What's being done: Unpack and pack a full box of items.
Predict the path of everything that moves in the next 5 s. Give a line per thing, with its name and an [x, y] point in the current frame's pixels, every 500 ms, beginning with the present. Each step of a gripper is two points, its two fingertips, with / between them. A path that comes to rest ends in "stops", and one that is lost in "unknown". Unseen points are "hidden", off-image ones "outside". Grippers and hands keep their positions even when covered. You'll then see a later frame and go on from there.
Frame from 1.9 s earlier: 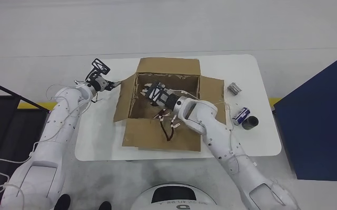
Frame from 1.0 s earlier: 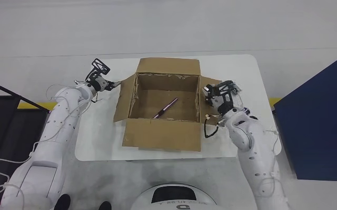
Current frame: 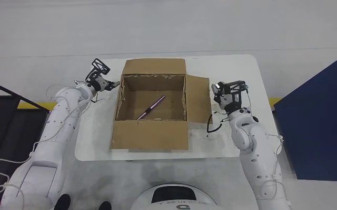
small metal fitting: [215, 88] [247, 94] [253, 97] [245, 97] [245, 93] hidden [245, 94] stops
flanged metal cylinder: hidden [235, 88] [236, 88] [234, 89] [230, 93] [230, 92] [235, 88] [236, 88] [233, 90] stops
robot's right gripper: [216, 83]/[216, 83] [253, 89]/[254, 89] [254, 95]/[254, 95] [245, 95]/[253, 97] [245, 89]/[257, 91] [209, 96]/[231, 87] [180, 104]/[200, 81] [154, 102]/[169, 76] [145, 112]/[153, 84] [150, 118]/[149, 95] [149, 116]/[148, 98]

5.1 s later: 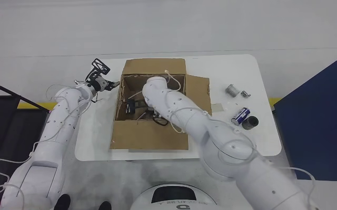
robot's right gripper: [150, 116]/[149, 99] [149, 118]/[148, 107] [150, 112]/[150, 111] [147, 108]/[147, 106] [149, 119]/[149, 108] [150, 119]/[149, 109] [160, 114]/[161, 100] [156, 118]/[158, 93] [153, 117]/[153, 101] [156, 118]/[156, 107] [156, 107]/[156, 106]

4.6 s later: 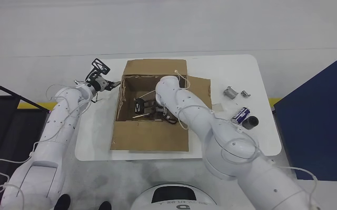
long metal rod: [151, 113] [155, 111] [158, 108] [160, 107] [161, 106] [161, 106] [162, 103] [164, 98] [165, 93] [189, 90] [214, 101]
robot's right gripper: [156, 113]/[156, 109] [156, 105]/[156, 105] [158, 104]/[158, 103] [155, 109]/[155, 101] [154, 112]/[154, 104] [156, 107]/[156, 107] [152, 105]/[152, 104] [155, 103]/[155, 103] [158, 92]/[159, 92] [191, 88]/[191, 88] [226, 107]/[227, 107]

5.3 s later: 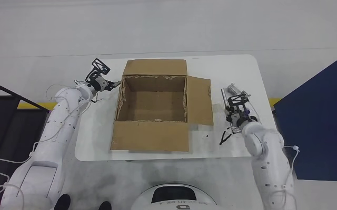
open cardboard box: [153, 104] [153, 104] [153, 104] [153, 104] [153, 104] [149, 104] [143, 103] [141, 103] stops
long metal rod: [227, 110] [223, 111] [220, 113] stops
robot's left gripper: [99, 65]/[121, 83] [99, 65]/[121, 83] [99, 65]/[121, 83] [99, 65]/[121, 83] [99, 65]/[121, 83] [90, 63]/[114, 81] [72, 61]/[101, 78] stops
robot's right gripper: [228, 109]/[229, 109] [223, 109]/[224, 109] [218, 112]/[224, 110] [216, 110]/[229, 106] [219, 105]/[250, 102] [190, 105]/[218, 94] [171, 107]/[198, 94] [176, 105]/[205, 96] [185, 106]/[214, 97] [209, 108]/[228, 104] [214, 110]/[222, 107]

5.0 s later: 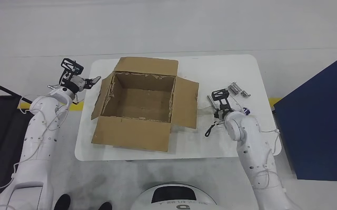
open cardboard box: [140, 102] [140, 102] [140, 102] [140, 102] [140, 102] [140, 102] [140, 102] [142, 103] [147, 104] [152, 105] [154, 106]
long metal rod: [219, 114] [218, 114] [217, 113] [221, 110] [227, 108] [240, 107] [243, 108] [240, 104] [227, 102] [214, 100] [194, 96]
robot's left gripper: [72, 61]/[101, 78] [72, 61]/[101, 78] [72, 61]/[101, 78] [72, 61]/[101, 78] [72, 61]/[101, 78] [72, 61]/[101, 78] [71, 62]/[100, 79] [73, 62]/[101, 79] [91, 69]/[114, 88] [103, 68]/[124, 89] [98, 67]/[120, 88]
robot's right gripper: [214, 110]/[222, 107] [214, 109]/[220, 107] [218, 107]/[219, 107] [220, 104]/[220, 104] [224, 102]/[224, 102] [241, 100]/[241, 100] [241, 103]/[241, 103] [259, 94]/[259, 94] [235, 99]/[235, 99] [210, 93]/[210, 93] [199, 95]/[199, 95]

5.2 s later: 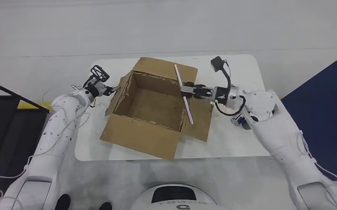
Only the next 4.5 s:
long metal rod: [184, 94] [159, 98] [157, 105] [154, 110] stops
robot's right gripper: [181, 88]/[182, 88] [158, 93]/[158, 93] [153, 99]/[161, 96] [151, 91]/[175, 83] [172, 93]/[195, 87] [223, 77]/[247, 91] [224, 81]/[248, 93] [227, 86]/[243, 95] [226, 84]/[244, 94] [229, 85]/[243, 93]

